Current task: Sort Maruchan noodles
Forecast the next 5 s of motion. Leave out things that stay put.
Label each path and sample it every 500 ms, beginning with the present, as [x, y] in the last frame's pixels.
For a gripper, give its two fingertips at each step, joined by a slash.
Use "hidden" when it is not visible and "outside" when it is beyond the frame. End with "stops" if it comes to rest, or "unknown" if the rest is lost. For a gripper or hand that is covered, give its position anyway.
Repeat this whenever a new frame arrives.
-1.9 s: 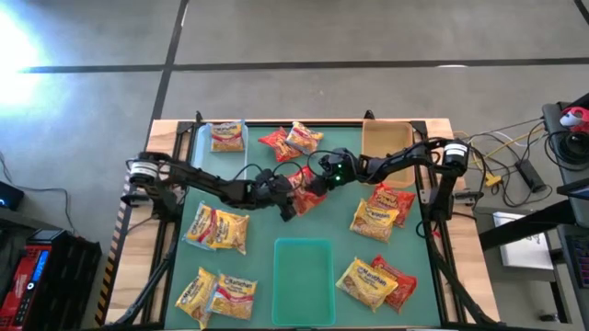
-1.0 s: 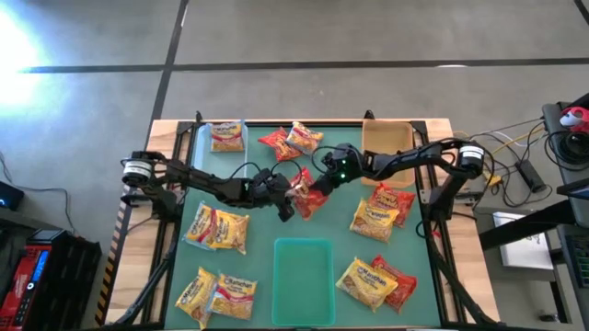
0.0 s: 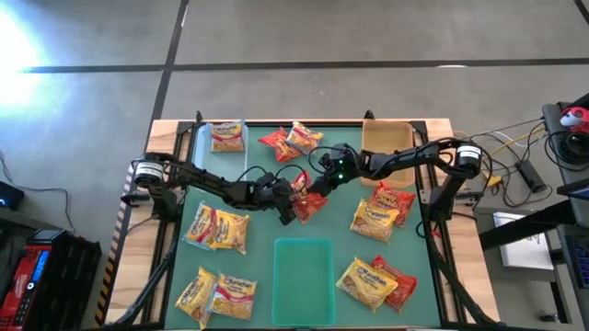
red Maruchan noodle packet: [306, 196] [306, 196] [306, 197] [307, 196] [307, 195] [308, 194] [314, 186] [323, 173] [352, 149] [377, 133] [383, 132]
robot's left gripper: [287, 195]/[292, 202] [287, 195]/[291, 203] [287, 195]/[291, 203] [287, 195]/[291, 203] [287, 192]/[292, 200] [285, 190]/[290, 198] [284, 188]/[289, 196] [283, 186]/[289, 194] [285, 178]/[291, 185] stops
robot's right gripper: [307, 191]/[312, 187] [309, 194]/[315, 188] [309, 199]/[316, 193] [305, 201]/[312, 195] [307, 200]/[311, 196] [311, 197]/[312, 195] [318, 192]/[319, 190] [330, 179]/[330, 176] [356, 144]/[357, 141] [388, 140]/[388, 137] [383, 143]/[383, 140]

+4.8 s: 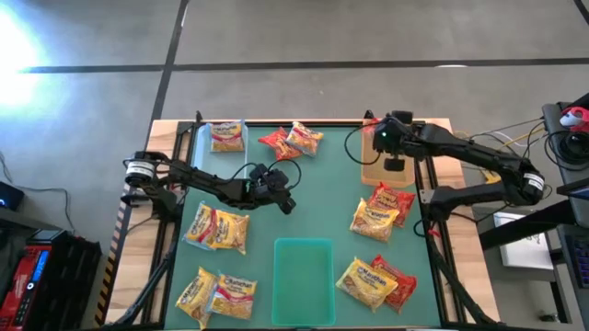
robot's left gripper: [285, 177]/[291, 185] [285, 177]/[291, 184] [284, 177]/[291, 185] [284, 177]/[290, 185] [284, 176]/[290, 184] [284, 176]/[290, 184] [283, 176]/[290, 184] [289, 185]/[295, 193] [293, 194]/[298, 203] [300, 192]/[305, 201] [301, 192]/[306, 200]
robot's right gripper: [388, 141]/[389, 138] [378, 140]/[378, 137] [379, 129]/[379, 126] [380, 125]/[379, 122] [388, 124]/[387, 121] [387, 130]/[386, 127] [383, 122]/[383, 118] [357, 144]/[359, 142] [351, 190]/[353, 188] [378, 228]/[380, 225] [389, 234]/[391, 232]

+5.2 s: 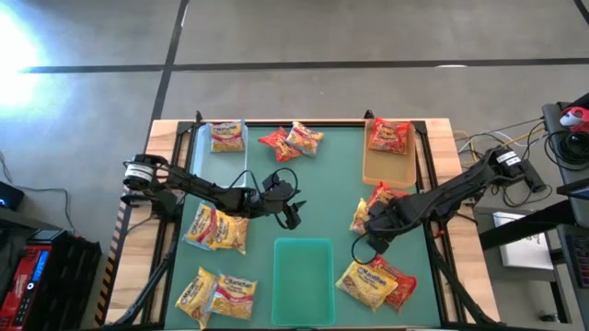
yellow Maruchan noodle packet: [374, 221] [354, 214] [334, 208] [318, 202] stops
robot's right gripper: [384, 234]/[386, 231] [360, 227]/[361, 224] [323, 208]/[324, 205] [328, 205]/[330, 201] [332, 209]/[336, 201] [334, 197]/[339, 191] [332, 195]/[338, 187] [333, 189]/[339, 182] [336, 176]/[343, 169] [335, 181]/[342, 175] [336, 185]/[343, 179]

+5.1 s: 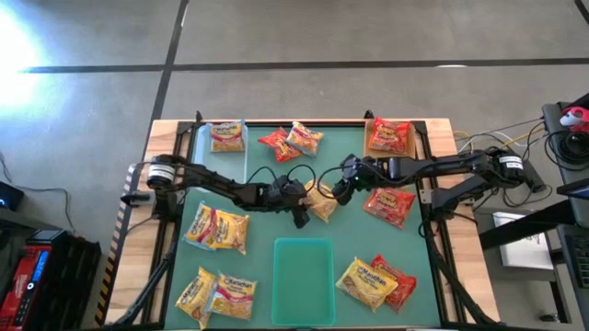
yellow Maruchan noodle packet: [320, 200] [319, 197] [319, 196] [319, 195] [318, 195] [318, 194] [317, 194] [316, 195] [316, 194] [321, 193] [317, 218]
robot's left gripper: [306, 196]/[311, 204] [304, 197]/[309, 205] [303, 196]/[308, 204] [303, 195]/[307, 203] [302, 194]/[307, 202] [302, 193]/[307, 201] [302, 193]/[307, 201] [300, 193]/[306, 201] [300, 194]/[306, 202] [274, 189]/[281, 195] [255, 186]/[263, 192]
robot's right gripper: [336, 185]/[343, 178] [330, 185]/[336, 179] [333, 176]/[340, 171] [330, 185]/[337, 179] [323, 186]/[330, 178] [319, 195]/[325, 189] [315, 198]/[321, 192] [317, 197]/[319, 194] [317, 196]/[319, 193] [322, 191]/[324, 188] [324, 225]/[323, 220]

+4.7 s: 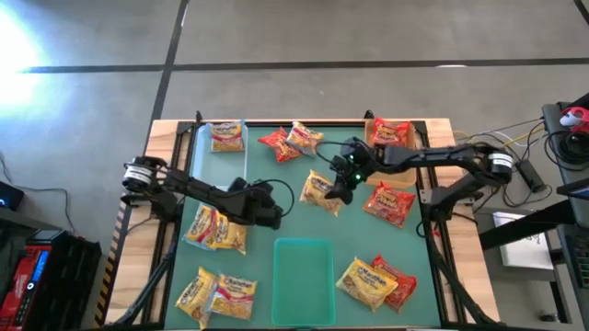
yellow Maruchan noodle packet: [322, 193] [314, 234] [309, 241] [305, 247] stops
yellow Maruchan noodle packet: [366, 283] [366, 283] [366, 283] [366, 283] [366, 283] [366, 283] [366, 283] [366, 283] [364, 282] [359, 275] [355, 269]
robot's left gripper: [260, 187]/[268, 193] [255, 186]/[264, 191] [258, 187]/[266, 192] [259, 187]/[267, 192] [261, 189]/[269, 195] [265, 190]/[273, 197] [266, 191]/[273, 198] [268, 194]/[275, 201] stops
robot's right gripper: [326, 198]/[327, 195] [319, 239]/[318, 233] [313, 248]/[312, 243] [311, 251]/[310, 243] [308, 250]/[306, 239] [333, 242]/[331, 231] [367, 261]/[367, 251] [374, 297]/[373, 286] [380, 312]/[378, 302] [362, 287]/[361, 276] [360, 293]/[359, 282]

